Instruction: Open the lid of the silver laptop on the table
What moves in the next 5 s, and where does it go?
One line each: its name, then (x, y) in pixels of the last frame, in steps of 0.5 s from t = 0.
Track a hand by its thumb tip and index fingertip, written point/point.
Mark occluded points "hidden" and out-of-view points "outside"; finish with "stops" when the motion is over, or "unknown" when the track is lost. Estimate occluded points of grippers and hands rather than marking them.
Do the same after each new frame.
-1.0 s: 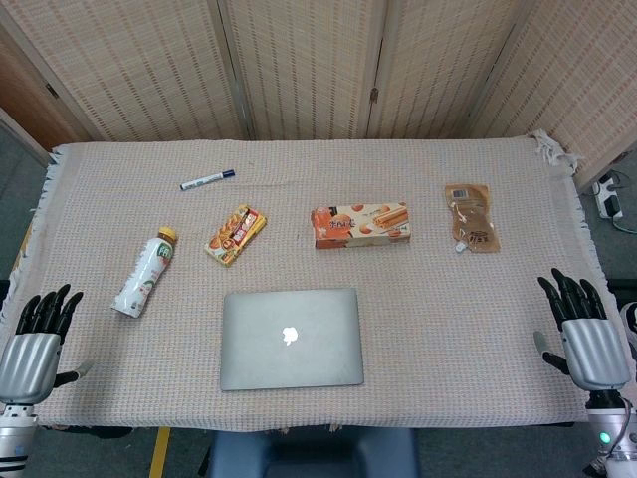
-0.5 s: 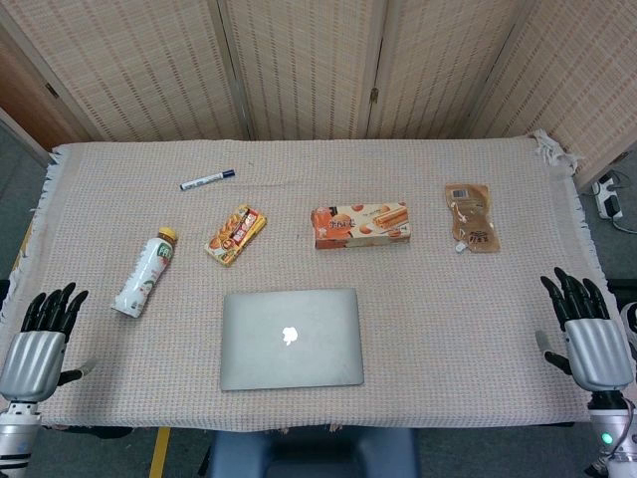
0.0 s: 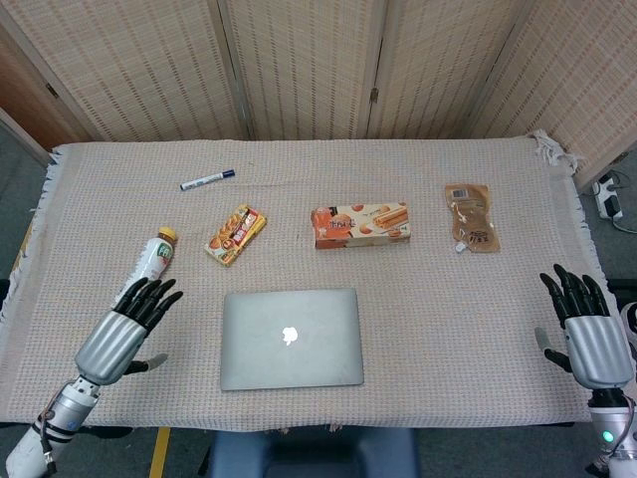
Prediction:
silver laptop: (292, 339) (292, 339) (292, 339) (292, 339) (292, 337) (292, 330) (289, 316) (289, 303) (290, 297) stops
left robot hand: (167, 356)/(182, 293) (263, 391)/(308, 345) (290, 394)/(337, 352) (295, 393)/(339, 352) (293, 390)/(334, 347) (294, 380)/(328, 340) (290, 362)/(318, 331) (290, 332)/(317, 304) (293, 312)/(317, 284) (293, 312)/(318, 283) (293, 308)/(318, 279)
right robot hand: (538, 328)/(540, 274) (535, 329)/(538, 275) (535, 329)/(537, 275) (535, 329)/(538, 276) (535, 329)/(537, 276) (533, 330)/(535, 277) (522, 334)/(521, 281) (476, 354)/(453, 312) (434, 376)/(393, 348) (376, 361)/(338, 338) (360, 356)/(324, 335)

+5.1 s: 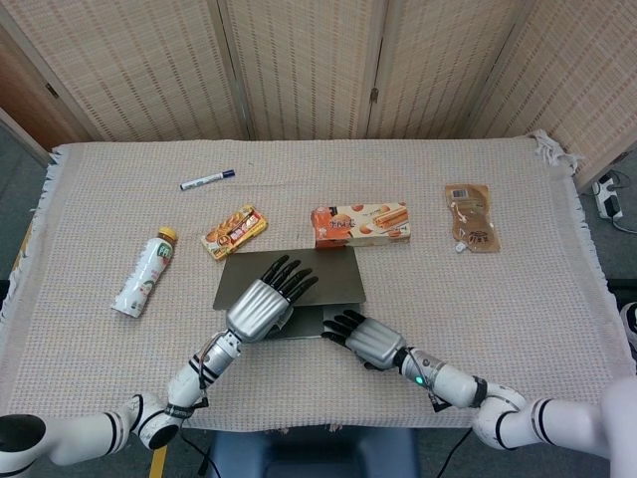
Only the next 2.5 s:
silver laptop: (290, 292) (289, 288) (287, 276) (284, 259) stops
left robot hand: (293, 308)/(318, 278) (279, 277)/(300, 240) (252, 242)/(264, 196) (220, 208)/(219, 156) (207, 210)/(202, 158) (169, 256)/(159, 199)
right robot hand: (356, 356)/(321, 335) (355, 353)/(319, 332) (353, 351)/(318, 329) (351, 348)/(318, 326) (353, 347)/(321, 325) (397, 317)/(363, 286)

